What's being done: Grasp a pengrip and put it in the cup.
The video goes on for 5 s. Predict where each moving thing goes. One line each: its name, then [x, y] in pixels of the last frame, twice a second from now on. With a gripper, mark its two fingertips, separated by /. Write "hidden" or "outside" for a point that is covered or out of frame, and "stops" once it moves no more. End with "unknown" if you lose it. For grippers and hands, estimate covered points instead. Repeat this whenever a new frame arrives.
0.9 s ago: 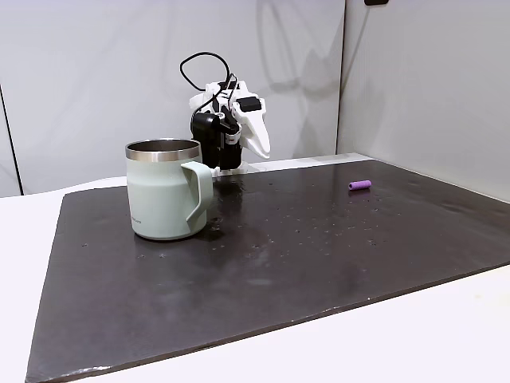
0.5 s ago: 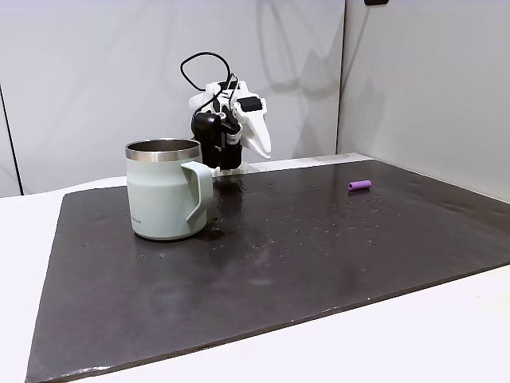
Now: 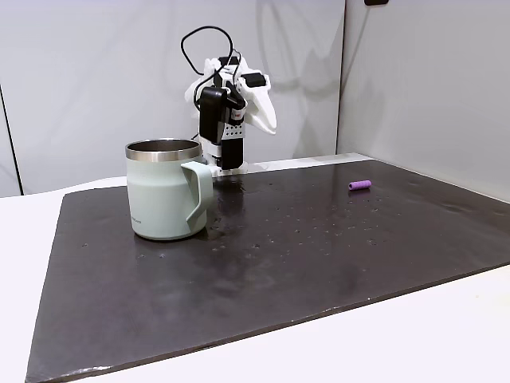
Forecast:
purple pen grip: [359, 185] [359, 185] [359, 185] [359, 185] [359, 185] [359, 185] [358, 184] [353, 180] [367, 109] [320, 89] [258, 75]
white robot gripper: [275, 128]/[273, 133] [312, 104]/[302, 114] [340, 105]/[324, 115] [354, 145]/[335, 145] [368, 184]/[347, 175] [369, 189]/[350, 180] [365, 191]/[352, 184] [355, 184]/[351, 181] [371, 110]/[365, 109] [323, 90]/[317, 89] [259, 76]/[256, 76]

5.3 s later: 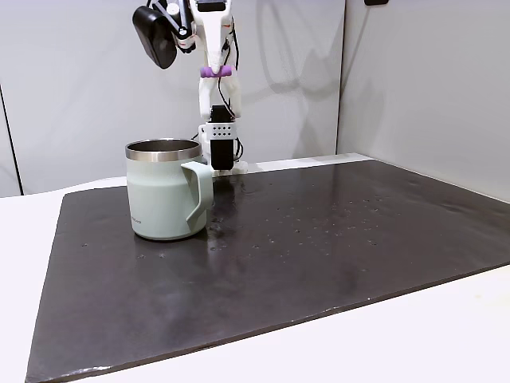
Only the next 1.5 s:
purple pen grip: [216, 72] [164, 86] hidden hidden
white robot gripper: [215, 73]/[216, 74] [161, 85]/[165, 90] [146, 67]/[164, 101] [149, 65]/[167, 101]

